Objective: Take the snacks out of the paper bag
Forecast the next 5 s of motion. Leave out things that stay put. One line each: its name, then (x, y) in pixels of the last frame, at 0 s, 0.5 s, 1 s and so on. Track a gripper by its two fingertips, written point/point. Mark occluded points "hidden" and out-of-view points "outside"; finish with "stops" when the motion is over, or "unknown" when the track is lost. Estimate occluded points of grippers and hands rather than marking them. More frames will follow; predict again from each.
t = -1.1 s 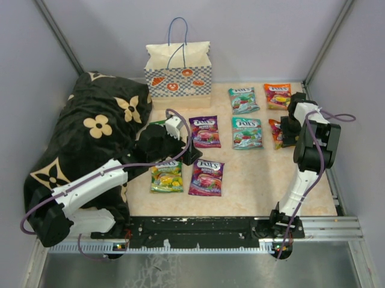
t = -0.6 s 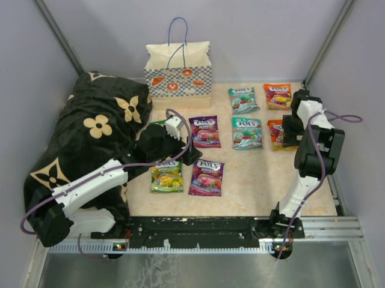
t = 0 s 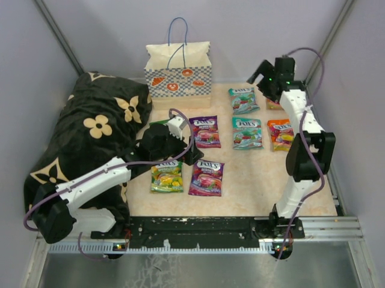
robot's left gripper: (188, 145)/(203, 154) (187, 146)/(203, 154) (179, 142)/(195, 146) (158, 137)/(176, 135) (155, 142)/(172, 140) (152, 138)/(169, 138) (150, 136)/(167, 139) (147, 135)/(165, 139) (151, 124)/(169, 128) (152, 129)/(170, 132) (152, 127)/(170, 131)
robot's right gripper: (249, 81)/(265, 94) (239, 79)/(256, 80) (233, 91)/(250, 88) (236, 85)/(254, 83) (240, 76)/(261, 77) (239, 86)/(259, 87) (239, 85)/(259, 86) (239, 88)/(259, 90) (236, 123)/(254, 125) (243, 129)/(258, 133) (248, 118)/(249, 118)

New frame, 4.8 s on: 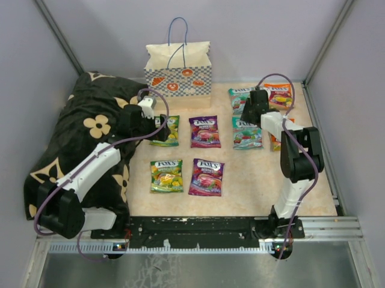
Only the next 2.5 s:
robot's left gripper: (152, 128)/(170, 132) (152, 127)/(170, 131) (152, 127)/(170, 131) (152, 126)/(170, 131) (145, 119)/(164, 125) (146, 118)/(164, 125)
robot's right gripper: (244, 118)/(251, 120) (254, 124)/(254, 124) (255, 124)/(255, 124) (250, 99)/(269, 106) (242, 137)/(258, 143) (246, 136)/(264, 140)

